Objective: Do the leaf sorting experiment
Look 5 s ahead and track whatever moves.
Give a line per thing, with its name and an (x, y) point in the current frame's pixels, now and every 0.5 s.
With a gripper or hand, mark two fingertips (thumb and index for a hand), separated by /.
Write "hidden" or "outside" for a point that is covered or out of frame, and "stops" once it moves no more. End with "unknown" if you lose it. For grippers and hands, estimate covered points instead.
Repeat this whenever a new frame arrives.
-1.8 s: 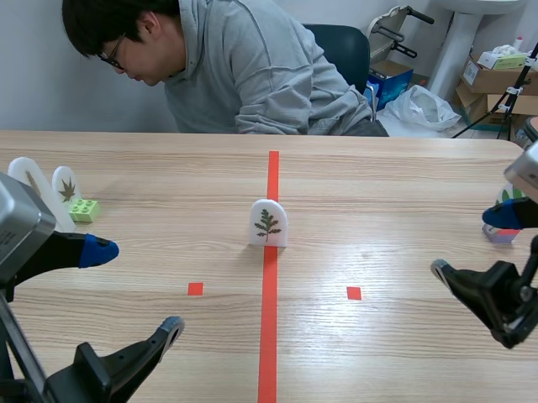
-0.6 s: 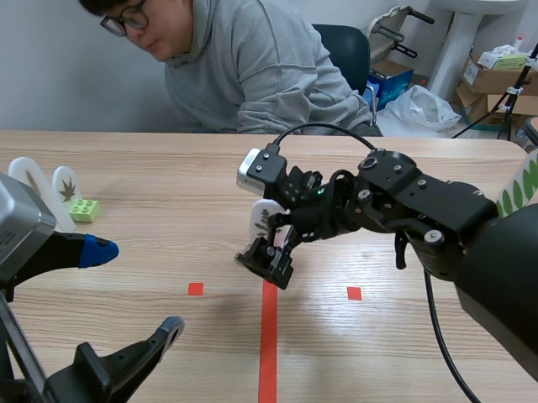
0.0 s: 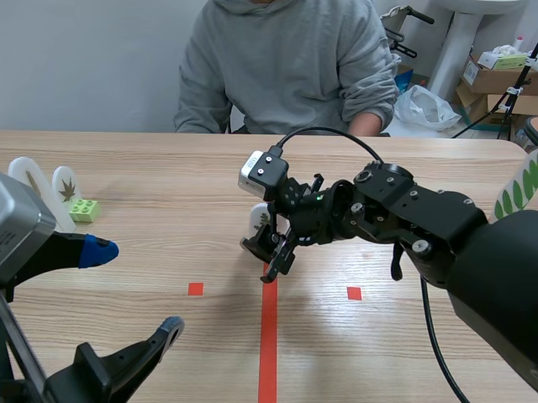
white tile with oak leaf: (268, 226) (264, 233) (321, 221) (394, 213) (500, 224) (508, 250) stops
hand on the left: outside outside outside outside outside outside (263, 200)/(266, 219) (285, 141)/(290, 154) outside outside outside
robot's left gripper: (118, 256)/(176, 315) (118, 256)/(176, 315) (119, 256)/(176, 315) (118, 256)/(176, 315) (118, 256)/(176, 315) (118, 256)/(176, 315) (118, 256)/(176, 315) (118, 256)/(176, 315) (102, 247)/(161, 304) stops
robot's right gripper: (240, 235)/(256, 212) (246, 223)/(249, 220) (252, 220)/(254, 217) (391, 197)/(394, 196) (502, 203)/(506, 203) (510, 229)/(514, 229) (489, 236)/(535, 237) (514, 232)/outside (506, 295)/outside (391, 323)/(454, 263) (389, 325)/(451, 265)

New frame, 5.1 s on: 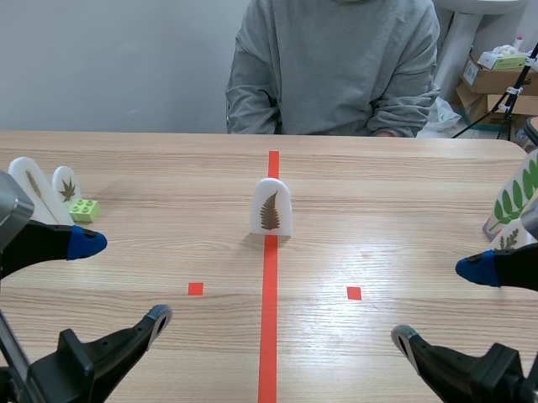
robot's left gripper: (107, 248)/(164, 304) (107, 248)/(164, 304) (107, 248)/(164, 304) (117, 229)/(172, 282) (201, 222)/(237, 259) (247, 196)/(286, 223) (123, 182)/(163, 201) (24, 205)/(78, 230) (11, 263)/(71, 299) (11, 255)/(72, 290) outside/(65, 292)

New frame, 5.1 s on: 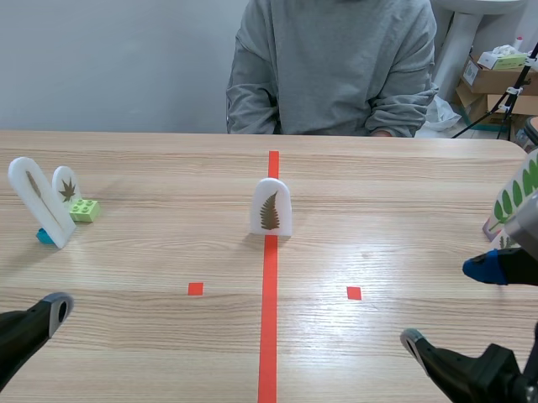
white tile with fern leaf: (272, 208) (272, 208) (272, 208) (272, 208) (272, 208) (272, 208) (303, 200) (335, 191) (378, 190) (469, 222) (523, 251)
robot's left gripper: outside/(64, 295) outside/(64, 298) outside/(64, 297) outside/(65, 289) outside/(65, 283) stops
robot's right gripper: (398, 329)/(458, 266) (399, 333)/(459, 270) (418, 298)/(479, 240) (360, 217)/(399, 180) (253, 212)/(286, 175) (257, 218)/(279, 194) (259, 208)/(270, 195) (267, 202)/(270, 199) (373, 180)/(377, 178) (457, 239)/(462, 238) (535, 247)/outside

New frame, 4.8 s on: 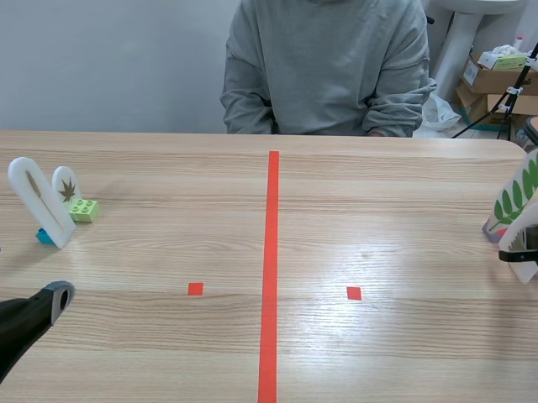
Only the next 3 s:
white tile with fern leaf: (524, 242) (523, 264) (522, 278) stops
robot's right gripper: (531, 230)/(536, 230) (524, 257)/outside (494, 260)/outside (473, 271)/outside (420, 272)/(484, 209) (391, 285)/(456, 229) (391, 285)/(456, 228)

